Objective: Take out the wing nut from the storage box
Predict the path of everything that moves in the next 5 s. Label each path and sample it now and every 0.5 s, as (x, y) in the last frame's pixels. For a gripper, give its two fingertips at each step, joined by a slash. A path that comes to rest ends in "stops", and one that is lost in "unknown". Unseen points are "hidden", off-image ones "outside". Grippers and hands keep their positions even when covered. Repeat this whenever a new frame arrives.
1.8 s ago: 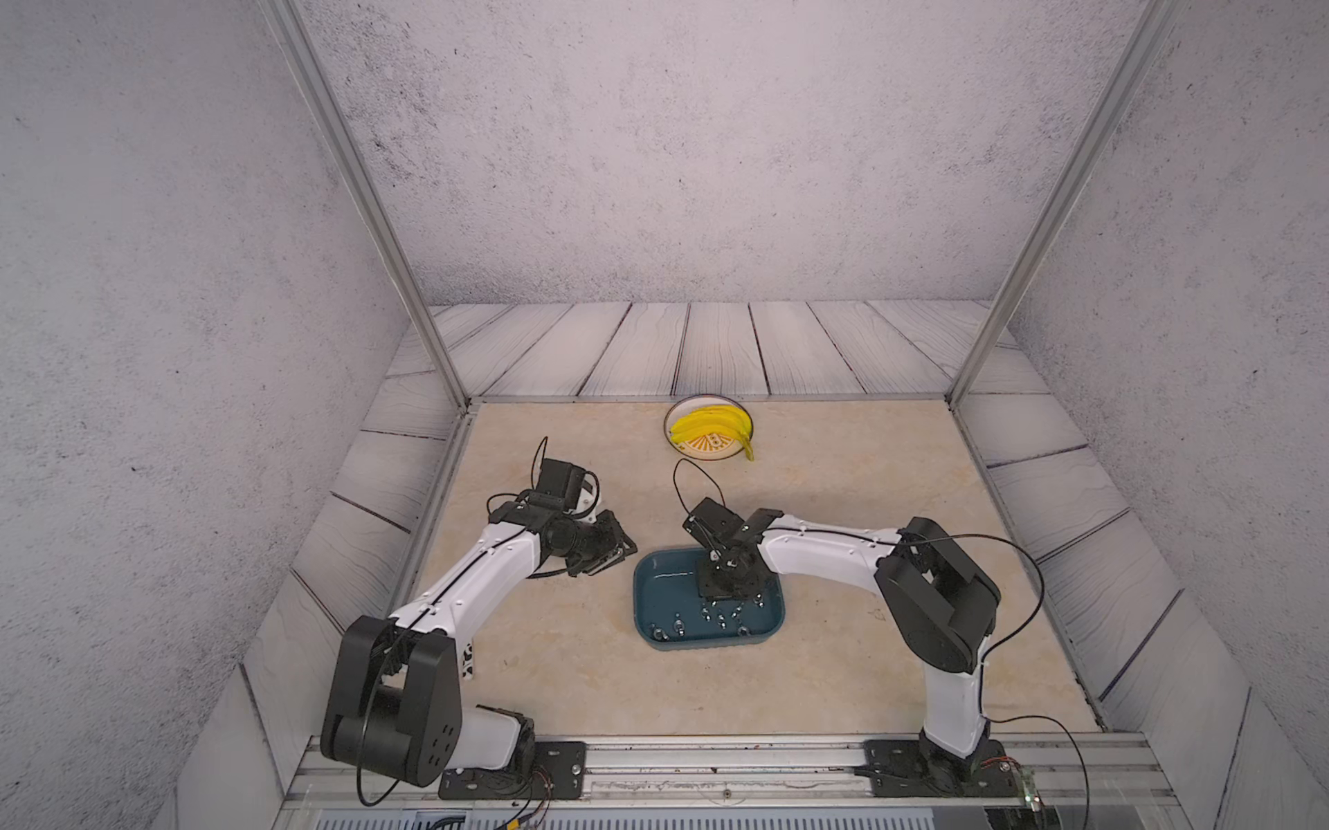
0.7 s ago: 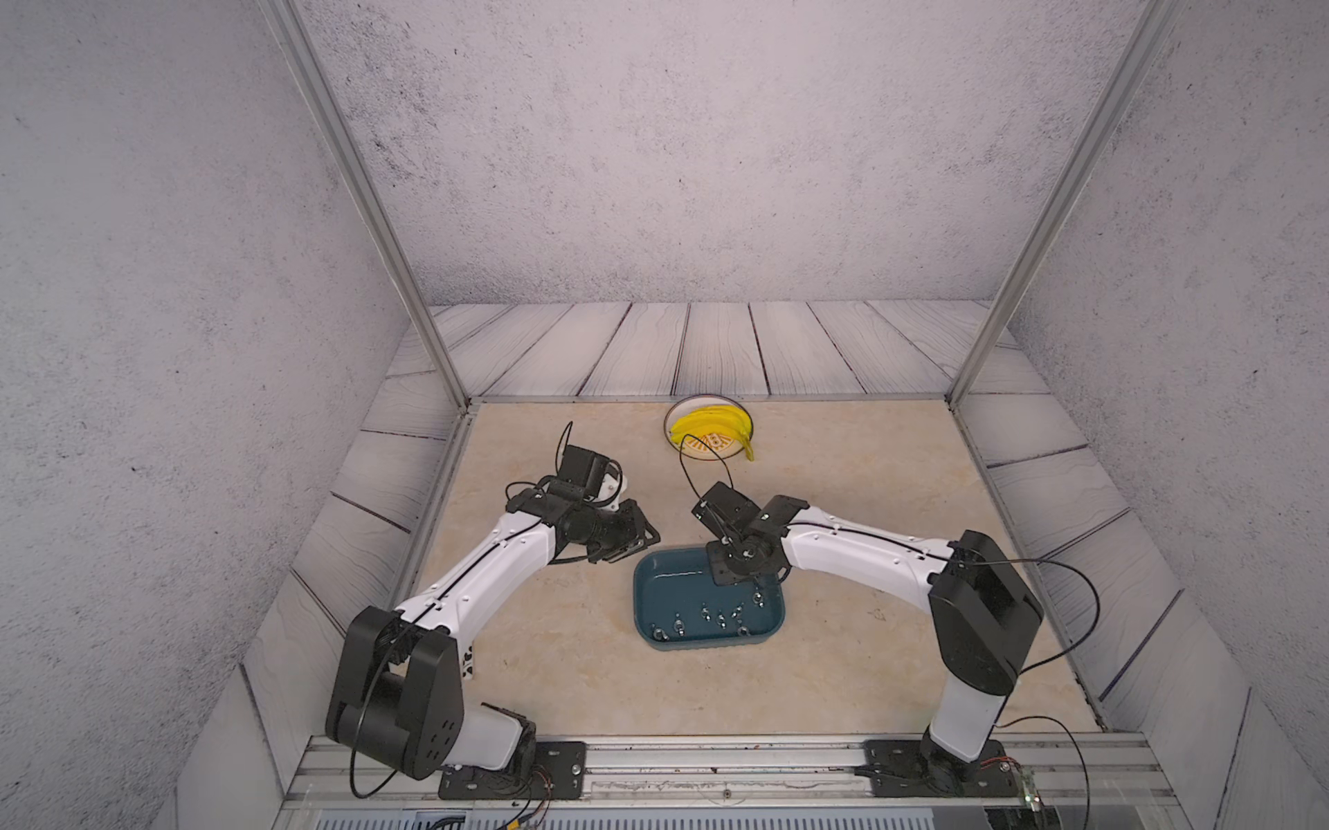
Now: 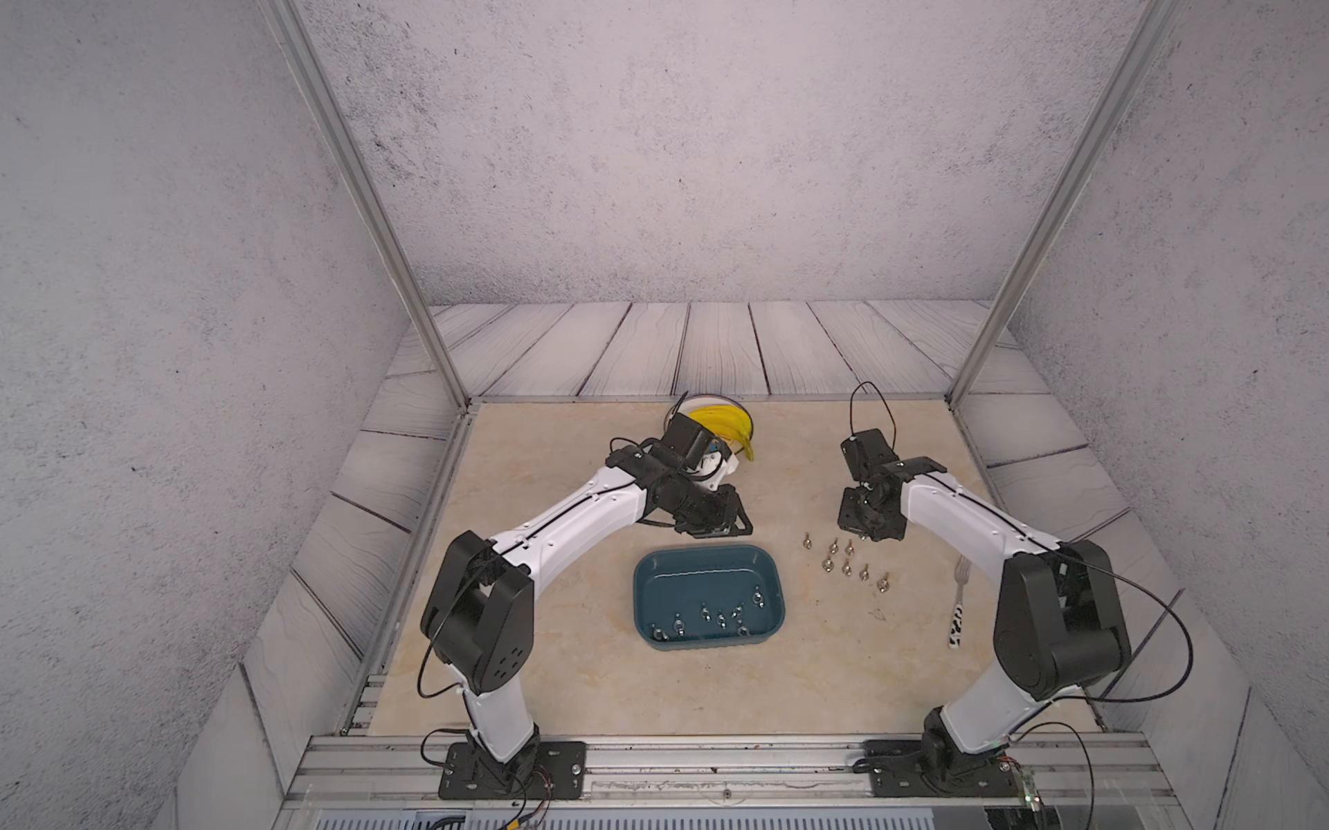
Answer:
robot's left gripper: (737, 532)/(751, 530) (739, 543)/(753, 542) (738, 544)/(752, 543) (735, 541)/(749, 540) (666, 529)/(679, 524) (619, 547)/(631, 539) (616, 562)/(628, 554) stops
robot's right gripper: (862, 527)/(865, 527) (868, 546)/(871, 547) (868, 546)/(870, 547) (866, 543)/(876, 546) (812, 530)/(823, 530) (718, 583)/(732, 577) (694, 598)/(711, 591) (693, 609)/(710, 602) (690, 606)/(700, 603) (697, 607)/(704, 603) (705, 602)/(707, 601)

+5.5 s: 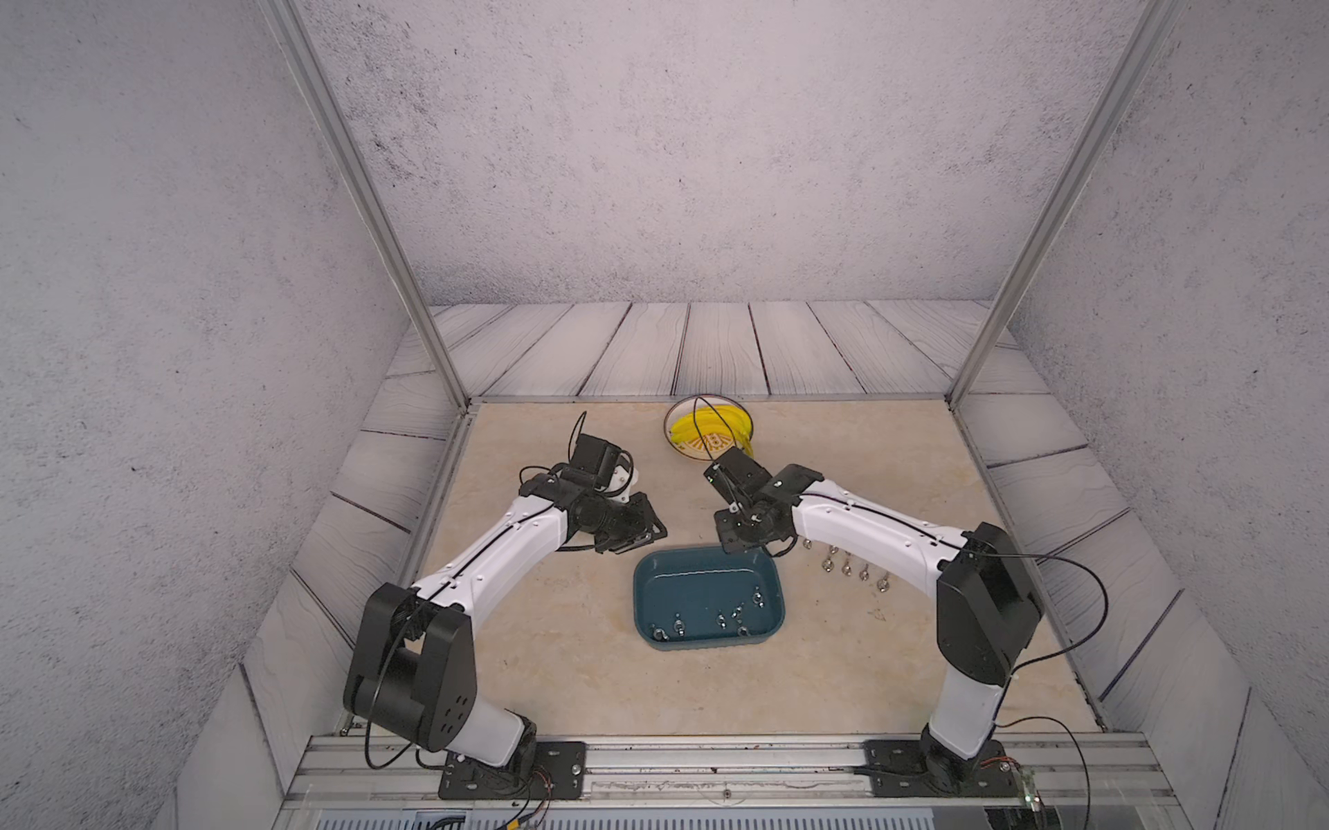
robot's left gripper: (653, 539)/(666, 533) (731, 531)/(745, 529) (738, 543)/(752, 542) (735, 550)/(749, 550) (732, 551)/(746, 550) (670, 535)/(684, 531) (629, 558)/(644, 551) stops
robot's right gripper: (738, 534)/(740, 534) (877, 528)/(879, 528) (886, 556)/(888, 557) (886, 557)/(889, 558) (886, 550)/(898, 554) (826, 529)/(838, 531) (760, 575)/(773, 572) (730, 583)/(748, 581) (735, 600)/(752, 599) (728, 603)/(743, 602) (732, 600)/(734, 600)

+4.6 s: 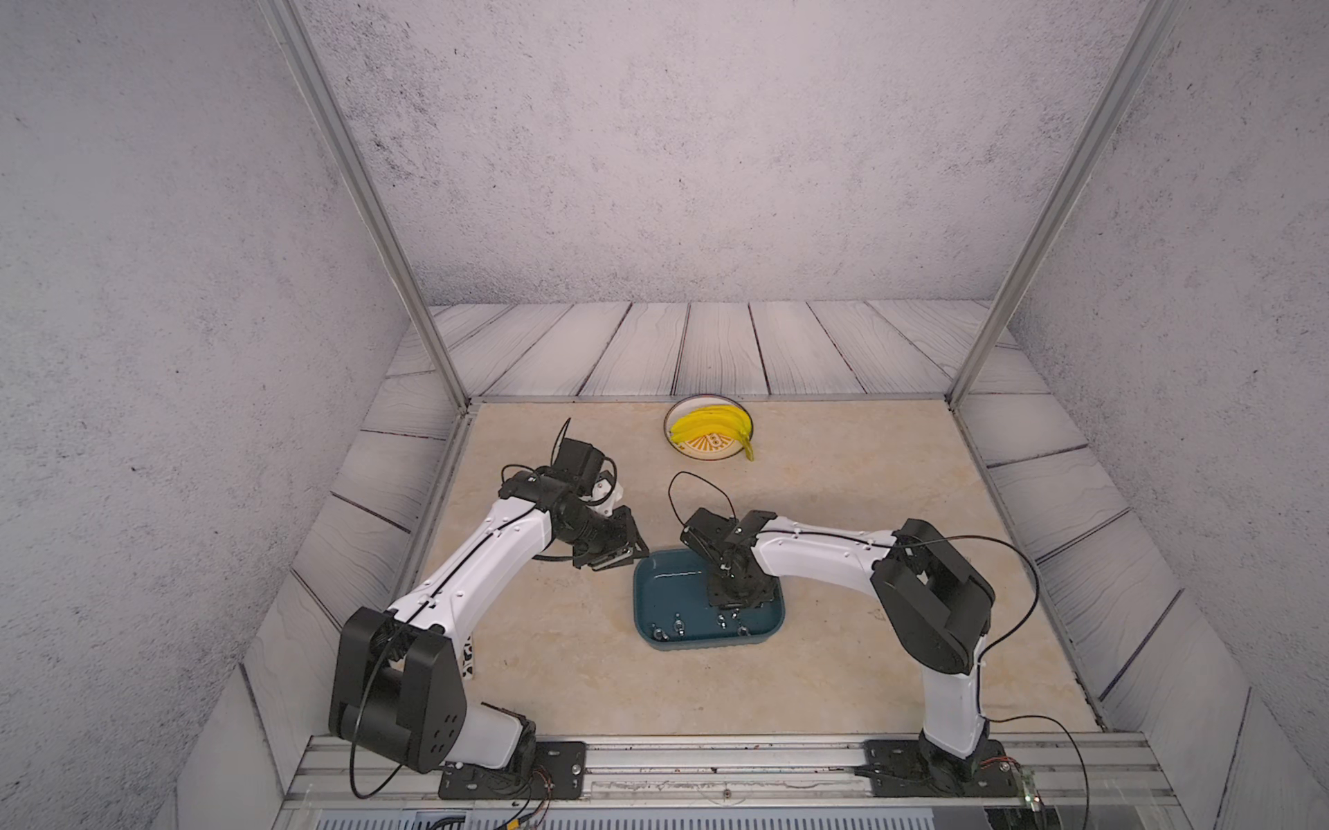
metal wing nut: (737, 612) (737, 607) (735, 596) (773, 581) (832, 599) stops
robot's left gripper: (632, 560)/(648, 554) (632, 562)/(647, 556) (632, 563)/(647, 557) (667, 559)/(683, 556) (692, 555)/(708, 555) (691, 558)/(707, 558) (691, 559)/(707, 558) (692, 560)/(707, 559) (665, 553)/(680, 550) stops
robot's right gripper: (728, 602)/(742, 601) (732, 600)/(735, 600) (730, 582)/(733, 581) (780, 553)/(782, 553) (831, 593)/(834, 594) (826, 587)/(829, 587) (826, 585)/(830, 586) (828, 582)/(837, 584) (758, 559)/(770, 557) (746, 581)/(762, 578) (745, 588)/(761, 585)

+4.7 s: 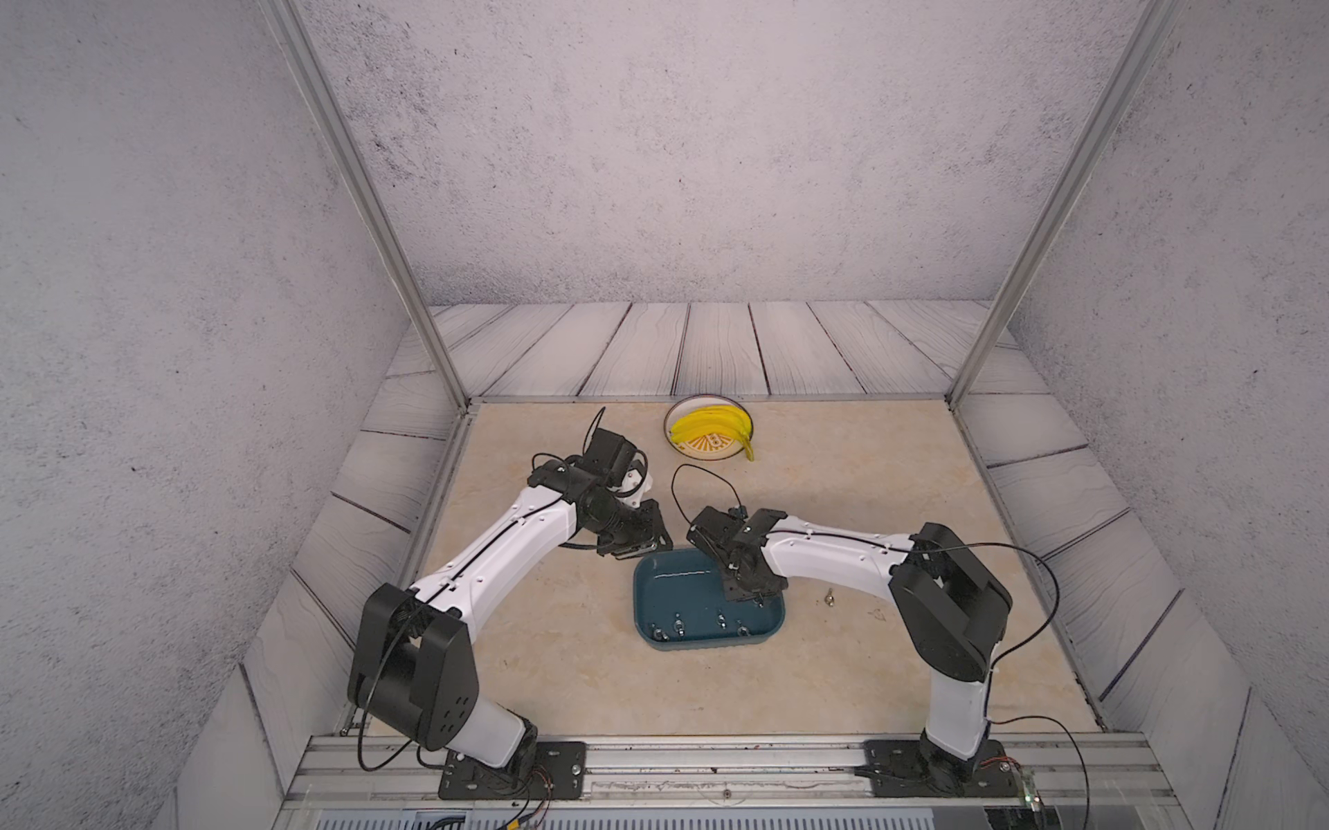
metal wing nut: (758, 600) (758, 600) (758, 600) (758, 600) hidden hidden (847, 606) (847, 606) hidden hidden hidden
robot's left gripper: (656, 551)/(671, 547) (655, 556)/(670, 553) (653, 558)/(669, 554) (654, 558)/(669, 554) (681, 552)/(696, 550) (723, 564)/(738, 565) (720, 566)/(735, 568) (718, 566)/(734, 568) (671, 533)/(686, 531) (612, 523)/(626, 516) (618, 521)/(631, 514)
robot's right gripper: (746, 585)/(762, 582) (746, 590)/(760, 587) (749, 588)/(753, 587) (750, 584)/(753, 583) (800, 551)/(804, 551) (869, 612)/(873, 613) (849, 595)/(853, 596) (845, 595)/(854, 597) (842, 569)/(843, 569) (788, 652)/(788, 652) (768, 630)/(769, 630)

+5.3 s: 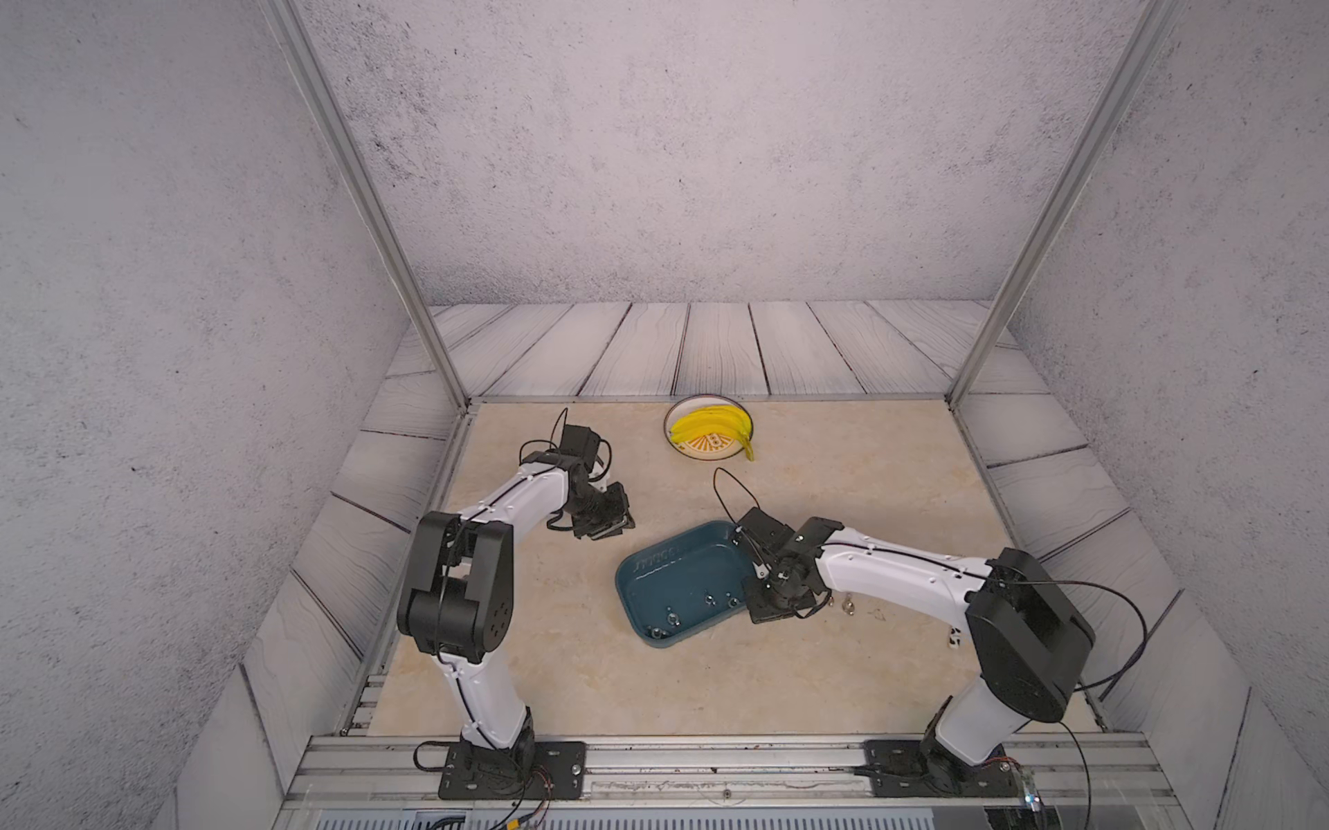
robot's left gripper: (622, 531)/(634, 525) (614, 565)/(627, 559) (605, 575)/(620, 568) (589, 560)/(607, 552) (584, 566)/(602, 557) (586, 566)/(604, 557) (588, 566)/(605, 557) (596, 564)/(611, 555) (655, 554)/(674, 549) stops
robot's right gripper: (765, 611)/(766, 611) (744, 583)/(745, 583) (752, 571)/(757, 570) (684, 579)/(697, 569) (672, 587)/(686, 576) (677, 588)/(690, 579) (681, 581)/(684, 579) (681, 562)/(683, 561) (786, 551)/(788, 551) (799, 571)/(801, 571) (808, 572)/(810, 572)

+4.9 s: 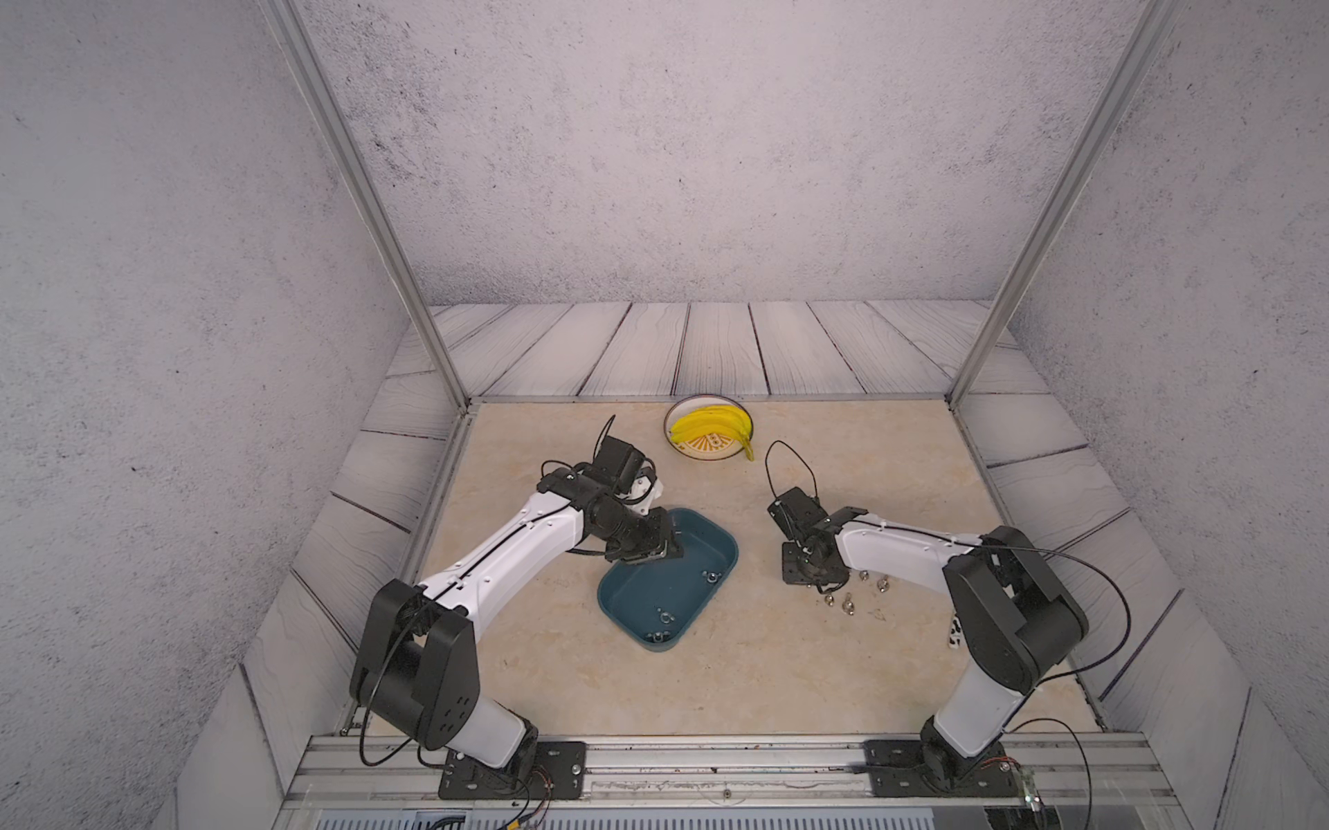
robot's left gripper: (664, 558)/(682, 554) (664, 559)/(683, 555) (642, 549)/(661, 543) (580, 575)/(596, 562) (577, 582)/(592, 568) (574, 579)/(589, 565) (575, 580)/(590, 566) (578, 579)/(592, 566) (596, 561)/(611, 550) (663, 556)/(680, 551) (664, 556)/(680, 552)
robot's right gripper: (807, 572)/(809, 572) (808, 574)/(817, 574) (797, 558)/(810, 556) (686, 579)/(700, 569) (652, 607)/(665, 596) (651, 619)/(664, 608) (654, 613)/(656, 611) (659, 592)/(662, 590) (700, 547)/(703, 546) (785, 559)/(788, 558) (787, 557)/(790, 556)

